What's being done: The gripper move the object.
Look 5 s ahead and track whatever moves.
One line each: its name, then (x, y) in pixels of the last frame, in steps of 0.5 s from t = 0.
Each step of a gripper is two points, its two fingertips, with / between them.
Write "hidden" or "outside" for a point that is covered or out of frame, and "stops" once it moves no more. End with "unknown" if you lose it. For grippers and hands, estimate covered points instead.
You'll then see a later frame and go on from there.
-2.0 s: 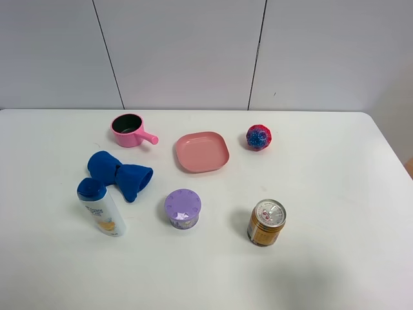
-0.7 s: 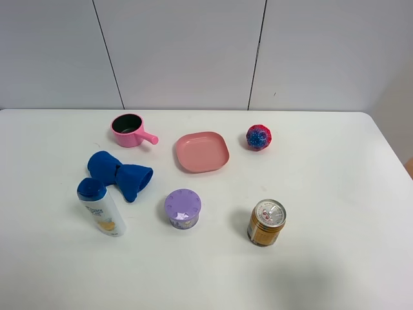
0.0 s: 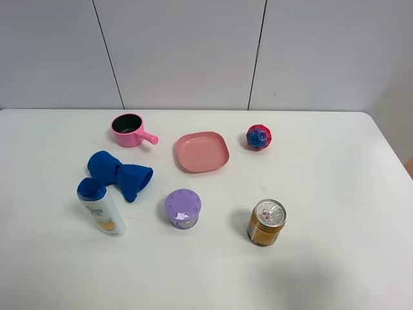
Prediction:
pink toy saucepan: (130, 130) (130, 130) (130, 130) (130, 130) (130, 130) (130, 130) (130, 131) (127, 134) (126, 137) (123, 120) (169, 111)
black robot gripper: outside (5, 81)/(35, 81) (35, 60)/(83, 60) (75, 96)/(114, 97) (106, 110)/(140, 120) (100, 103)/(132, 118) (89, 120)/(118, 129) (97, 134)/(120, 137) (105, 135)/(113, 139) (103, 116)/(108, 120) (150, 105)/(154, 109)

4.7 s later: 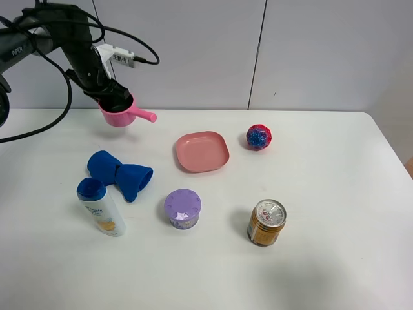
pink toy saucepan: (121, 110) (206, 112) (257, 121) (257, 142) (257, 162) (256, 177) stops
black robot gripper: (101, 105)/(106, 108) (188, 104)/(192, 109) (240, 113)/(244, 118) (243, 135)/(246, 140) (245, 155)/(248, 160) (244, 165)/(250, 174) (243, 147)/(264, 169) (250, 86)/(275, 114) (214, 0)/(239, 6) outside outside

